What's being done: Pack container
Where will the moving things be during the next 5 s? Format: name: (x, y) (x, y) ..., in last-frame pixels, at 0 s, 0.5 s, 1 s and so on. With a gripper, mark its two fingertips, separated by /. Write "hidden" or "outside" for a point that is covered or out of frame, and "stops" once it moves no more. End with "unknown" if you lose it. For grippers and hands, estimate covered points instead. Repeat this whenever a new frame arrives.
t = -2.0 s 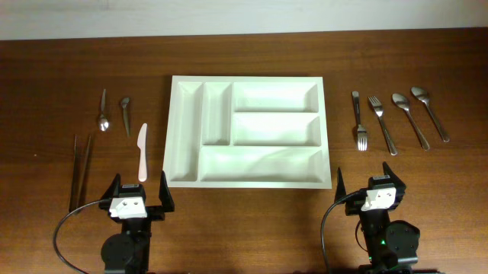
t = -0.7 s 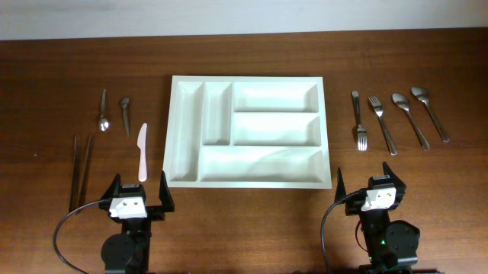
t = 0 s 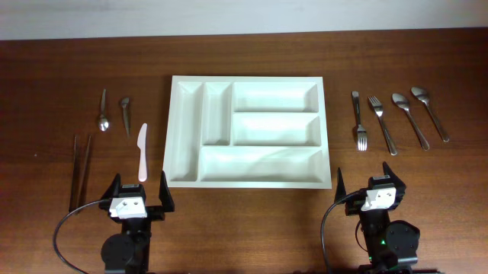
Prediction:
metal fork: (359, 121) (359, 121) (359, 121) (359, 121) (359, 121) (359, 121) (359, 121) (359, 121) (358, 121) (357, 109) (352, 66)
robot's right gripper: (340, 170)/(381, 164) (339, 170)/(380, 164) (361, 166)/(407, 164) (346, 108)/(386, 95) (350, 107)/(386, 107) (338, 122)/(370, 120) (336, 127)/(367, 125) (341, 127)/(367, 125) (351, 126)/(359, 126) (356, 122)/(357, 122) (351, 55)/(351, 55)

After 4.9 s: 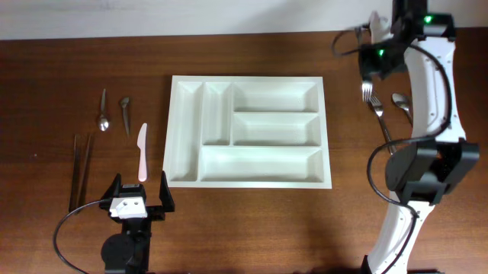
metal fork: (364, 66) (304, 66) (281, 87) (267, 107) (268, 103) (268, 100) stops
metal fork: (383, 125) hidden hidden (383, 125) (383, 125) (383, 125) (383, 125) (383, 125) (381, 122) (375, 110) (368, 98)
robot's right gripper: (360, 68)/(361, 68) (290, 64)/(290, 64) (278, 96)/(278, 96) (266, 94)/(267, 97) (308, 67)/(318, 86) (387, 76)/(424, 82) (374, 117)/(406, 114) (366, 131)/(396, 128) (368, 130)/(398, 126) (372, 132)/(393, 128) (380, 127)/(380, 127)

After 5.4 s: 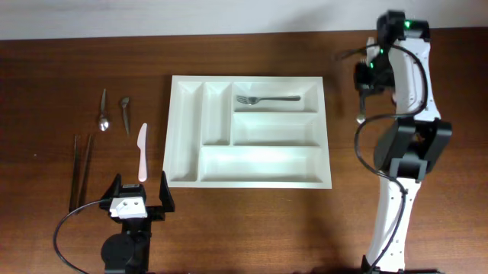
metal fork: (363, 88) (315, 59) (286, 80) (278, 96) (275, 104) stops
large metal spoon: (410, 120) (410, 120) (410, 120) (410, 120) (410, 120) (410, 120) (410, 120) (410, 120) (395, 103) (376, 82) (330, 75)
robot's right gripper: (363, 98)/(363, 98) (315, 62)/(315, 63) (274, 82)/(275, 82) (275, 75)/(280, 101) (333, 56)/(364, 72) (391, 93)/(426, 90) (389, 125)/(419, 120) (390, 127)/(418, 122) (406, 123)/(406, 123) (386, 94)/(386, 94) (321, 76)/(321, 76)

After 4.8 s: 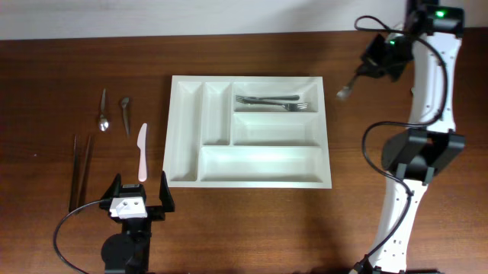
large metal spoon: (365, 70) (307, 82) (286, 96) (276, 123) (273, 137) stops
robot's right gripper: (359, 71)/(359, 71) (287, 88)/(287, 88) (279, 98)/(279, 99) (285, 119)/(285, 119) (290, 113)/(295, 130) (373, 73)/(409, 83) (424, 84)/(463, 85) (442, 96)/(477, 94) (420, 104)/(452, 98) (418, 108)/(449, 102) (412, 119)/(442, 114)

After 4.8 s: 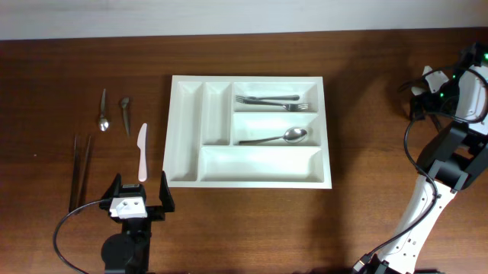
large metal spoon: (430, 113) (430, 113) (430, 113) (430, 113) (429, 111) (435, 97) (402, 78) (355, 57) (310, 64) (301, 88) (292, 107)
robot's right gripper: (412, 118)/(443, 113) (412, 119)/(442, 114) (410, 121)/(440, 115) (409, 121)/(439, 116) (421, 115)/(427, 115) (428, 109)/(429, 109) (426, 50)/(426, 50) (362, 40)/(363, 40) (298, 71)/(298, 71) (289, 99)/(289, 100) (296, 107)/(296, 108)

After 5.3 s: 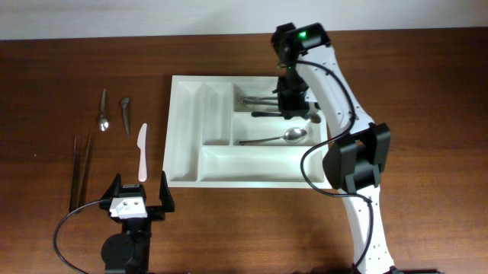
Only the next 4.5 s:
large metal spoon: (287, 116) (271, 132) stops
robot's left gripper: (121, 175)/(163, 173) (121, 175)/(163, 173) (121, 175)/(163, 173) (121, 175)/(163, 173) (122, 175)/(163, 173) (86, 187)/(136, 181) (63, 171)/(111, 161) (98, 165)/(135, 157) (110, 145)/(144, 140) (113, 151)/(147, 146)
robot's right gripper: (288, 116)/(288, 118) (293, 107)/(300, 131) (370, 49)/(407, 67) (392, 66)/(433, 68) (401, 92)/(440, 97) stops

